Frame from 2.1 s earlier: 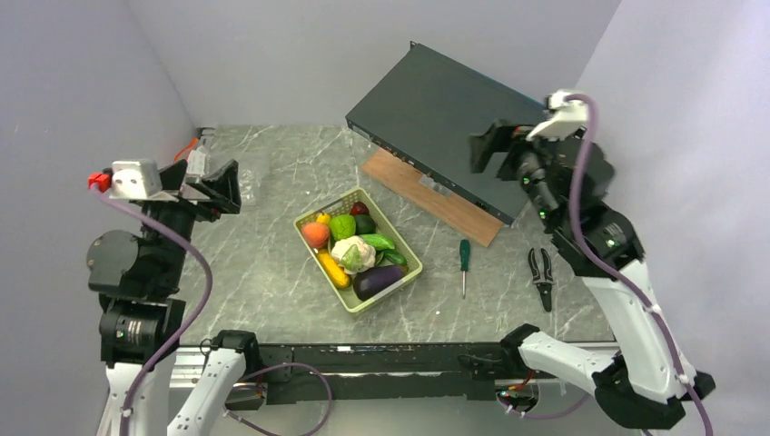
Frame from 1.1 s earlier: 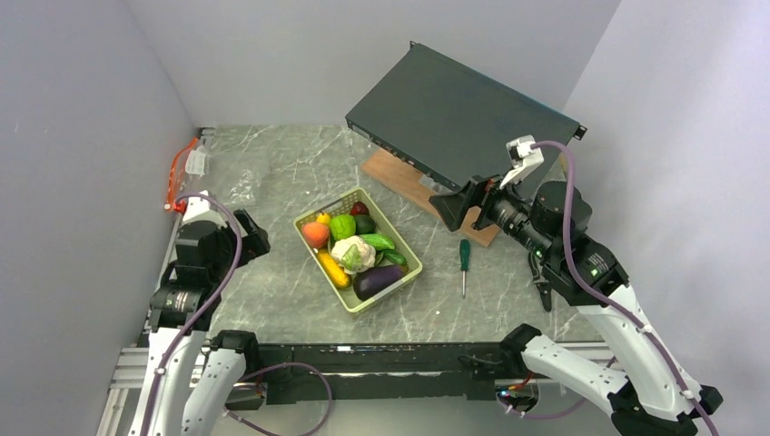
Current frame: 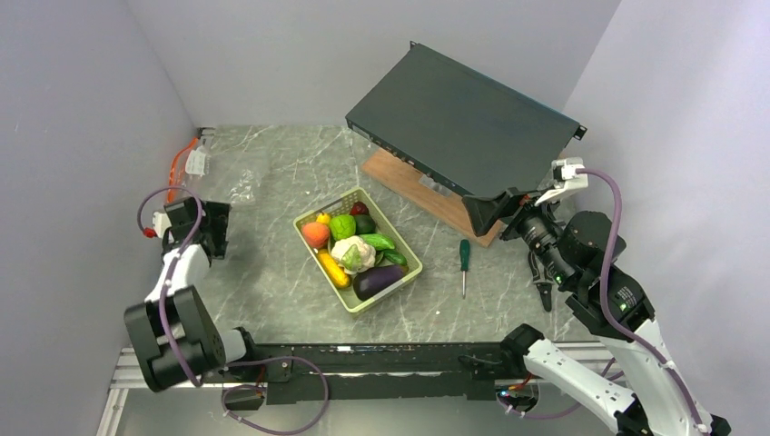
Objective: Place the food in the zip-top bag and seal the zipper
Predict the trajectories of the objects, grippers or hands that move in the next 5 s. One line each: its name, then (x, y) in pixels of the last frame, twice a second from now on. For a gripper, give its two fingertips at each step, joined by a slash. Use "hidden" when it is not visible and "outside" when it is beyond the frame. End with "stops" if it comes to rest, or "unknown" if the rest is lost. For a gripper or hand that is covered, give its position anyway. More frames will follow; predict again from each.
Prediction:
clear zip-top bag with orange zipper: (219, 178) (219, 178) (219, 178) (221, 176) (226, 185) (235, 215) (242, 224) (283, 252) (278, 258) (290, 273) (304, 287)
robot's left gripper: (224, 240)/(228, 208) (210, 227)/(212, 197) (204, 212)/(203, 185) (209, 194)/(209, 193) (219, 188)/(219, 188) (208, 214)/(208, 214) (239, 224)/(239, 224) (286, 250)/(286, 250) (215, 226)/(215, 226) (294, 260)/(294, 260) (315, 274)/(315, 274)
robot's right gripper: (464, 195)/(501, 191) (468, 194)/(506, 191) (469, 195)/(505, 196) (454, 189)/(489, 189) (447, 196)/(483, 194) (428, 226)/(461, 217) (414, 237)/(443, 226) (394, 234)/(421, 224) (368, 235)/(396, 223) (372, 235)/(400, 224) (357, 233)/(389, 231)

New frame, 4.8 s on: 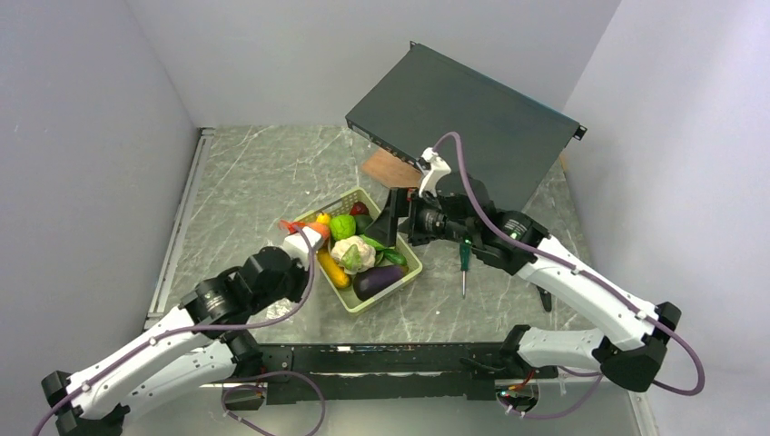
clear zip-top bag with orange zipper: (298, 283) (315, 295) (318, 293) (318, 293) (318, 293) (318, 293) (318, 293) (317, 292) (311, 291) (243, 272) (243, 273)
robot's left gripper: (312, 275)/(312, 275) (319, 280)/(319, 280) (307, 275)/(332, 292) (271, 265)/(300, 263) (248, 242)/(285, 228) (226, 235)/(255, 207) (252, 255)/(266, 223) (277, 265)/(288, 236) (280, 258)/(283, 251) (213, 223)/(213, 223) (248, 250)/(248, 250)
robot's right gripper: (367, 231)/(398, 227) (330, 212)/(365, 212) (330, 241)/(365, 235) (343, 249)/(375, 238) (337, 268)/(367, 252) (358, 266)/(389, 252) (363, 265)/(395, 251) (362, 266)/(394, 252) (362, 267)/(394, 253) (360, 269)/(392, 255) (342, 276)/(373, 264)

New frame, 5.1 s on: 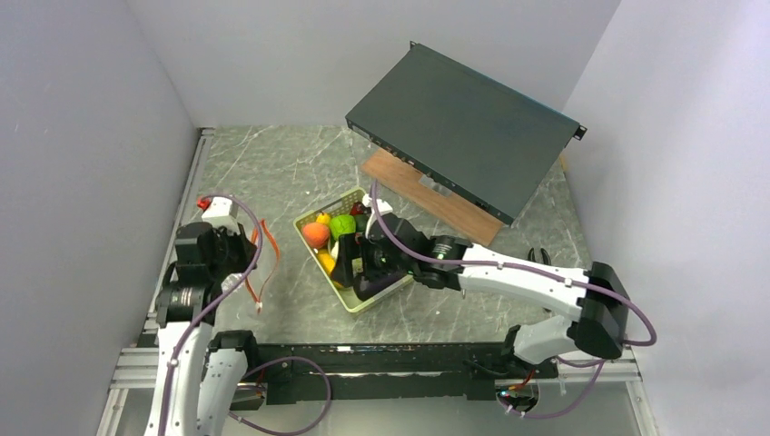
clear zip-top bag with orange zipper: (245, 275) (251, 269) (257, 265) (258, 265) (263, 265) (270, 262) (274, 252) (275, 251) (273, 252) (270, 252) (266, 254)
robot's left gripper: (254, 247)/(254, 247) (266, 237)/(266, 237) (271, 237)/(271, 237) (272, 238)/(272, 238) (268, 239)/(275, 240) (251, 241)/(277, 243) (249, 232)/(275, 235) (259, 228)/(273, 230) (269, 240)/(269, 240) (252, 245)/(252, 245) (250, 246)/(250, 246)
robot's right gripper: (332, 275)/(363, 266) (292, 254)/(322, 255) (285, 260)/(312, 261) (288, 248)/(315, 250) (288, 257)/(293, 258) (285, 242)/(286, 242) (291, 242)/(292, 243) (305, 249)/(306, 249) (298, 241)/(298, 241) (305, 257)/(305, 257) (301, 256)/(319, 249)

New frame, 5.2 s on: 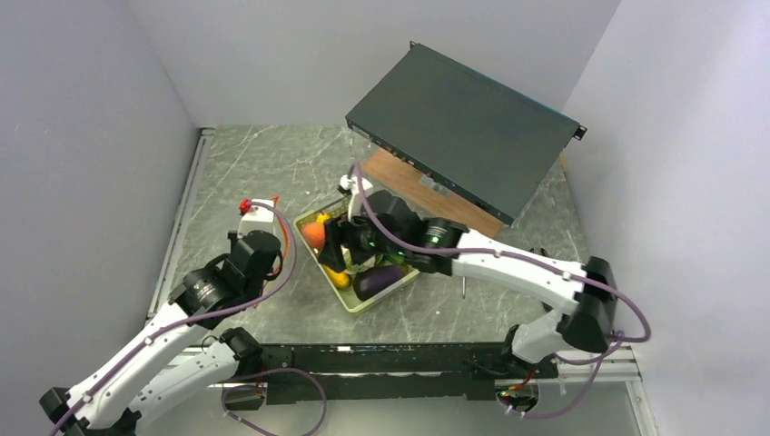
robot's right gripper: (319, 258)/(343, 244) (360, 275)/(381, 250) (356, 273)/(372, 244) (349, 268)/(364, 241) (351, 261)/(360, 248) (352, 259)/(360, 247) (347, 266)/(364, 243) (324, 249)/(347, 223) (310, 239)/(333, 220) (308, 238)/(331, 222) (307, 237)/(324, 224)

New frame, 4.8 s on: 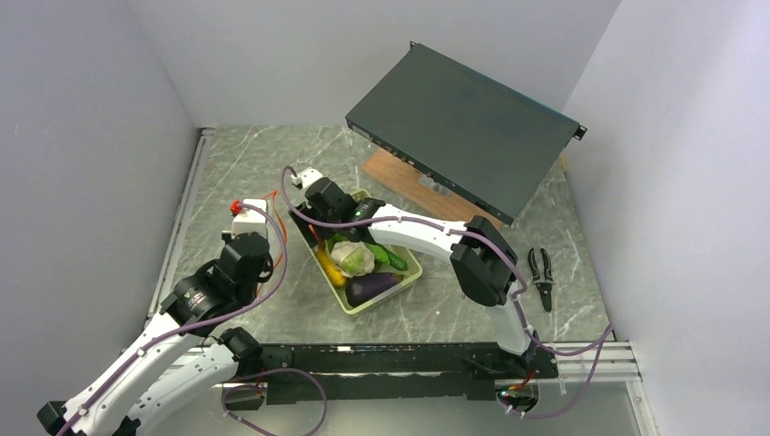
orange peach: (316, 231) hidden (332, 228) (312, 233) (284, 236) (283, 243) (281, 250) (276, 257) (273, 264) (270, 270) (267, 270)
robot's left gripper: (253, 241)/(253, 241) (253, 241)/(253, 241) (253, 241)/(253, 241) (257, 241)/(257, 241) (259, 243)/(259, 243) (260, 242)/(260, 242) (259, 242)/(259, 242) (260, 242)/(260, 242) (232, 233)/(232, 233) (246, 248)/(246, 248) (239, 248)/(239, 248)
robot's right gripper: (306, 235)/(327, 220) (310, 238)/(326, 226) (330, 233)/(348, 223) (305, 242)/(319, 230) (274, 240)/(288, 230) (277, 245)/(292, 237) (274, 250)/(295, 238) (294, 249)/(315, 233) (355, 269)/(377, 252) (372, 272)/(394, 253) (378, 285)/(393, 268)

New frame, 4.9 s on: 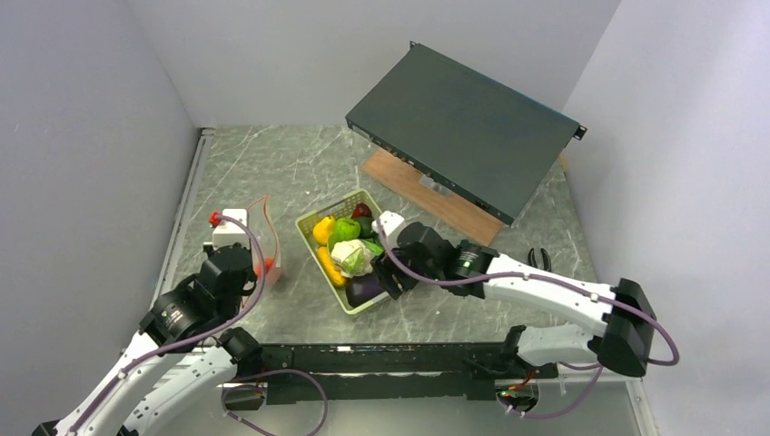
purple eggplant: (372, 287) (371, 287) (369, 286) (368, 284) (369, 278) (371, 270) (376, 275) (382, 281) (382, 280) (377, 271) (380, 265)
white cauliflower: (353, 258) hidden hidden hidden hidden (345, 238) (347, 243) stops
round green vegetable: (345, 232) (346, 231) (345, 227) (345, 222) (345, 217) (345, 211) (349, 213) stops
robot's right gripper: (380, 283)/(397, 265) (366, 296)/(375, 279) (356, 296)/(367, 272) (349, 295)/(361, 269) (352, 289)/(364, 265) (351, 272)/(368, 252) (351, 286)/(369, 266) (360, 297)/(378, 268) (362, 297)/(377, 271) (356, 281)/(373, 253) (344, 268)/(363, 240)

